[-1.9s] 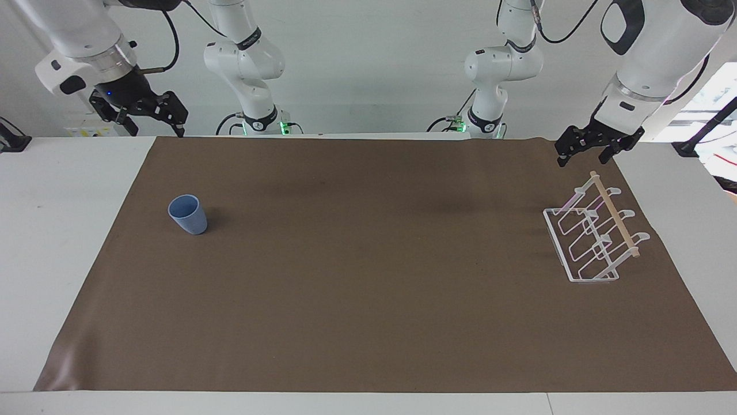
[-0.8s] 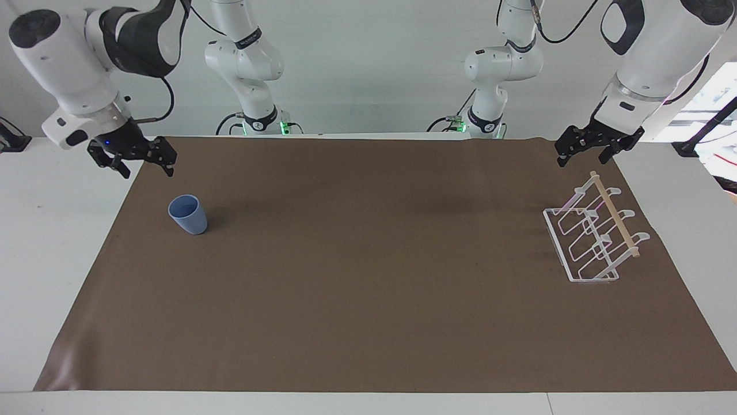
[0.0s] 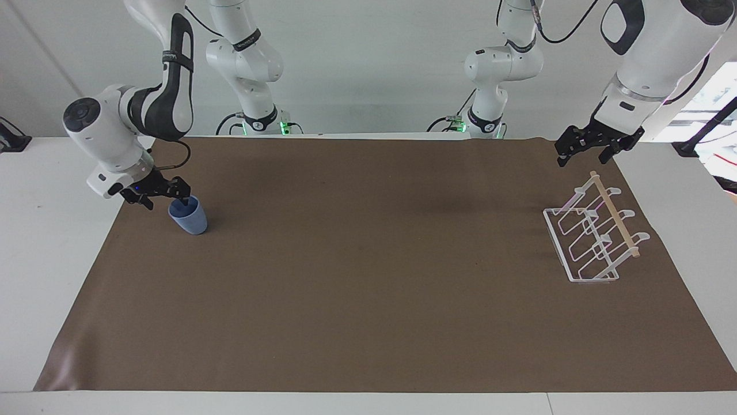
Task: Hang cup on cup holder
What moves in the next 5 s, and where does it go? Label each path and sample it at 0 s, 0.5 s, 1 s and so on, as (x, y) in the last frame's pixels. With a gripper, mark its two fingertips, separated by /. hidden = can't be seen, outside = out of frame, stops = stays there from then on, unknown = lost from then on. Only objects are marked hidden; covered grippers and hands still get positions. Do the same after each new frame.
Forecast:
blue cup: (188, 214) (188, 214) (192, 209) (220, 192) (292, 165) (343, 146) (376, 148) (389, 149) stops
robot's left gripper: (563, 163)/(602, 159) (563, 163)/(602, 159) (563, 163)/(602, 159) (563, 162)/(602, 159) (542, 167)/(568, 153) (471, 167)/(478, 142) (411, 146)/(409, 120) (404, 146)/(398, 118) (398, 169)/(389, 141) (383, 172)/(379, 149) (383, 170)/(383, 148)
robot's right gripper: (153, 206)/(185, 203) (164, 212)/(187, 210) (176, 212)/(177, 212) (205, 196)/(207, 196) (282, 173)/(283, 172) (337, 154)/(337, 153) (373, 153)/(374, 153) (378, 154)/(379, 153) stops

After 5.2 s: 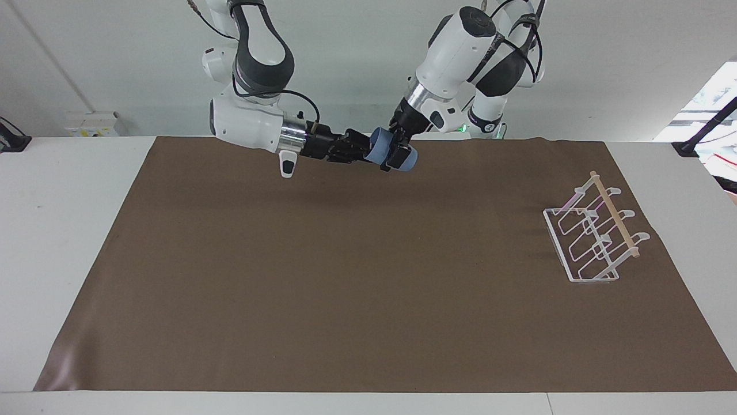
blue cup: (391, 150) (395, 152) (452, 169) (512, 188) (568, 206) (601, 226) (608, 231) (612, 226) (614, 224) (611, 227) (596, 244)
robot's left gripper: (383, 169)/(384, 147) (388, 170)/(388, 149) (441, 188)/(445, 167) (507, 207)/(515, 183) (572, 221)/(581, 193) (609, 251)/(613, 221) (616, 251)/(616, 222) (625, 243)/(623, 214) (629, 240)/(625, 212) (623, 244)/(619, 217) (622, 247)/(618, 218)
robot's right gripper: (373, 158)/(382, 152) (309, 182)/(332, 172) (207, 182)/(239, 181) (140, 145)/(183, 149) (135, 128)/(180, 131) stops

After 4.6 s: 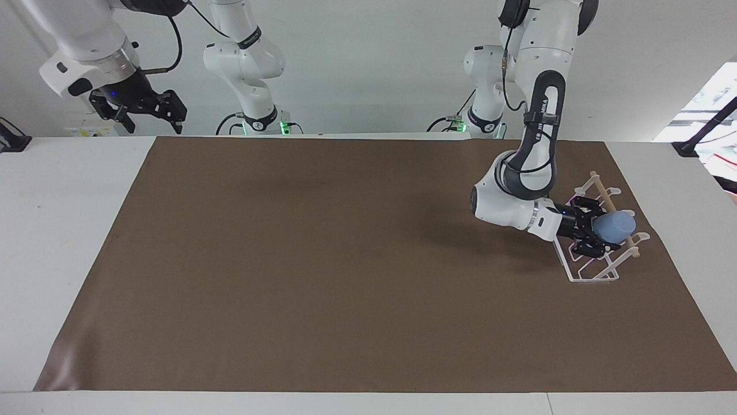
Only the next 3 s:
blue cup: (609, 228) (592, 249) stops
robot's left gripper: (621, 246)/(617, 219) (621, 250)/(617, 217) (629, 249)/(623, 216) (637, 242)/(630, 207) (649, 209)/(658, 171) (566, 193)/(597, 171) (547, 162)/(585, 162)

